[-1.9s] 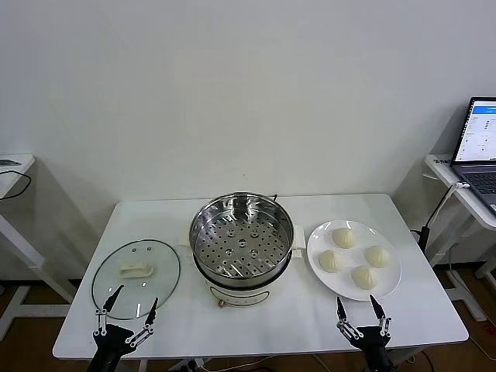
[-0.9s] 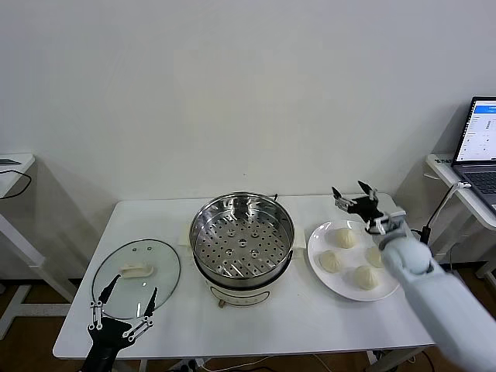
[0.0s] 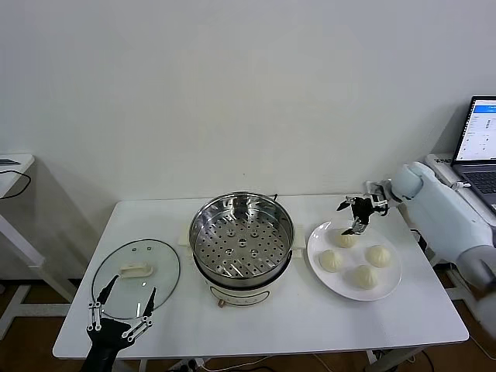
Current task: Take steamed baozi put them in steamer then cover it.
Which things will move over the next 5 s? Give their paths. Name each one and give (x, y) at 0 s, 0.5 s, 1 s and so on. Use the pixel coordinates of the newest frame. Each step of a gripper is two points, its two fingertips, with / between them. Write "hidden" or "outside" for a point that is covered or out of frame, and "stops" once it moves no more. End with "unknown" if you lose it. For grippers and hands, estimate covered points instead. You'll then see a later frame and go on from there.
white steamed baozi: (345, 237) (345, 237) (344, 237) (341, 226) (312, 189) (278, 198) (246, 215) (244, 218) (241, 220) stops
robot's left gripper: (115, 278)/(155, 290) (117, 282)/(157, 294) (114, 282)/(154, 293) (108, 280)/(149, 290) (108, 277)/(149, 286) (109, 275)/(150, 285) (104, 276)/(146, 285) stops
robot's right gripper: (343, 217)/(349, 240) (345, 227)/(354, 249) (345, 229)/(353, 248) (338, 211)/(347, 229) (281, 173)/(300, 188) (248, 199)/(273, 205) (235, 219)/(261, 222) (232, 222)/(257, 225) (239, 210)/(267, 217) (305, 197)/(322, 220) (332, 231)/(343, 255)

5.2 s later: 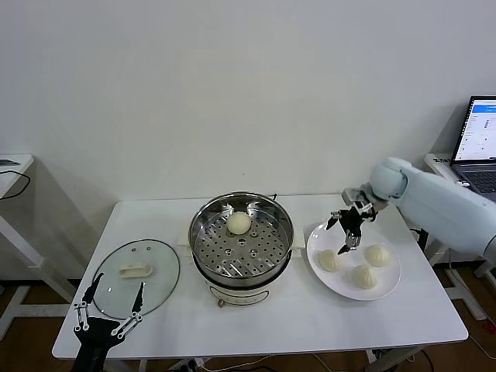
white steamed baozi: (331, 260) (331, 260) (329, 254) (312, 211) (250, 210) (225, 234) (219, 247) stops
robot's left gripper: (99, 276)/(142, 285) (96, 279)/(138, 287) (95, 279)/(137, 288) (96, 273)/(139, 282) (94, 270)/(137, 278) (90, 269)/(134, 277) (86, 270)/(131, 278) (87, 270)/(131, 277) (92, 271)/(136, 278) (91, 273)/(134, 280) (88, 274)/(132, 280)
robot's right gripper: (332, 239)/(342, 263) (331, 250)/(338, 273) (332, 239)/(339, 257) (292, 187)/(304, 206) (237, 211)/(250, 230) (219, 231)/(231, 249) (216, 239)/(230, 261) (238, 216)/(255, 241) (327, 198)/(344, 223) (360, 247)/(378, 272) (362, 262)/(379, 286)

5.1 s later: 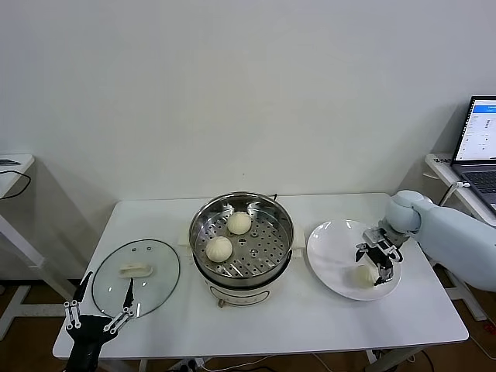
white steamed baozi: (365, 277) (366, 276) (347, 241) (281, 203) (253, 239) (251, 257) (252, 263) stops
robot's left gripper: (88, 274)/(132, 281) (86, 274)/(130, 280) (89, 273)/(132, 279) (86, 273)/(131, 279) (83, 271)/(128, 278) (82, 272)/(127, 278) (77, 271)/(124, 276) (76, 270)/(122, 275) (83, 269)/(128, 275) (88, 269)/(133, 276) (89, 271)/(133, 277)
robot's right gripper: (363, 264)/(381, 288) (363, 267)/(376, 286) (332, 215)/(347, 231) (263, 206)/(286, 214) (245, 244)/(269, 244) (244, 260)/(267, 256) (243, 266)/(271, 260) (241, 255)/(272, 249) (285, 191)/(310, 211) (359, 204)/(371, 229) (379, 237)/(389, 261)

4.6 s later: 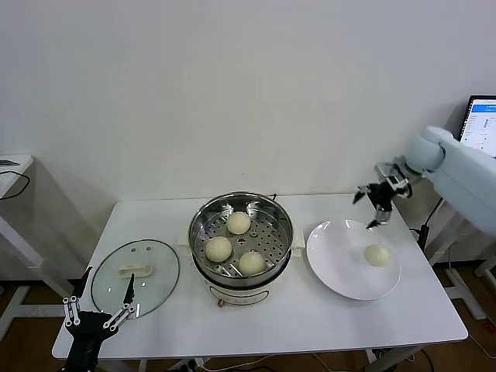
white steamed baozi: (377, 256) (377, 256) (377, 256) (379, 252) (351, 212) (309, 210) (273, 220) (272, 233) stops
robot's left gripper: (88, 270)/(133, 276) (88, 271)/(132, 277) (88, 274)/(132, 280) (87, 273)/(131, 279) (85, 268)/(130, 275) (85, 267)/(130, 274) (81, 267)/(127, 273) (80, 267)/(125, 273) (79, 267)/(124, 272) (76, 265)/(123, 270) (67, 258)/(115, 263)
robot's right gripper: (366, 212)/(377, 237) (379, 240)/(389, 264) (377, 245)/(386, 268) (379, 245)/(386, 262) (345, 197)/(354, 216) (287, 196)/(300, 215) (269, 214)/(283, 232) (269, 227)/(283, 243) (267, 226)/(282, 246) (263, 222)/(280, 245) (232, 183)/(239, 213)

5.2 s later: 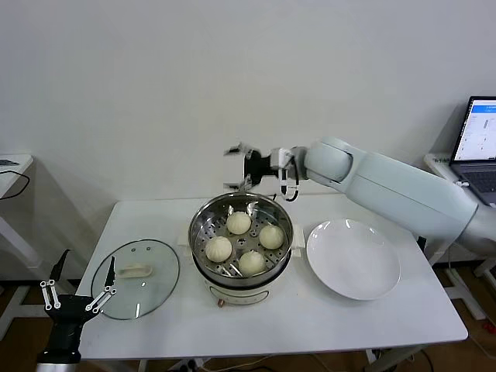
glass lid with cream handle: (136, 279) (136, 279) (136, 279) (136, 279) (136, 279) (136, 279) (136, 279) (135, 279) (128, 273) (108, 246) (136, 207)
robot's left gripper: (65, 253)/(113, 260) (66, 246)/(109, 256) (107, 265)/(127, 281) (125, 270)/(137, 288) (125, 263)/(135, 279) (124, 254)/(134, 271) (125, 249)/(135, 266) (129, 251)/(135, 261) (131, 255)/(132, 257) (95, 226)/(97, 229) (125, 176)/(128, 179)
robot's right gripper: (233, 145)/(228, 177) (304, 128)/(277, 145) (346, 175)/(315, 181) (360, 199)/(330, 202) (368, 207)/(337, 209) (373, 209)/(341, 211) (376, 210)/(344, 211) (377, 208)/(345, 209) (385, 207)/(352, 207) (400, 214)/(367, 214) (413, 220)/(379, 218)

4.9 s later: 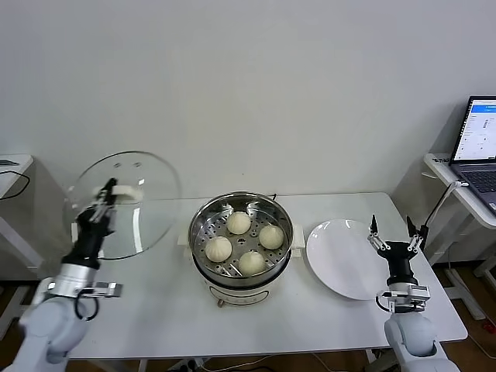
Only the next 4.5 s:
glass lid with cream handle: (122, 205) (188, 212) (241, 219) (242, 228) (241, 231) stops
robot's left gripper: (108, 182)/(111, 185) (199, 173)/(201, 176) (239, 188)/(240, 191) (242, 198)/(242, 201) (243, 203)/(243, 207) (243, 204)/(243, 207) (243, 204)/(243, 207) (243, 206)/(243, 209) (242, 207)/(242, 210) (241, 202)/(242, 213)
robot's right gripper: (411, 220)/(378, 218) (414, 223)/(380, 221) (411, 226)/(378, 223) (411, 226)/(378, 223) (410, 227)/(377, 224) (409, 228)/(376, 225) (409, 227)/(376, 224) (406, 228)/(374, 225) stops

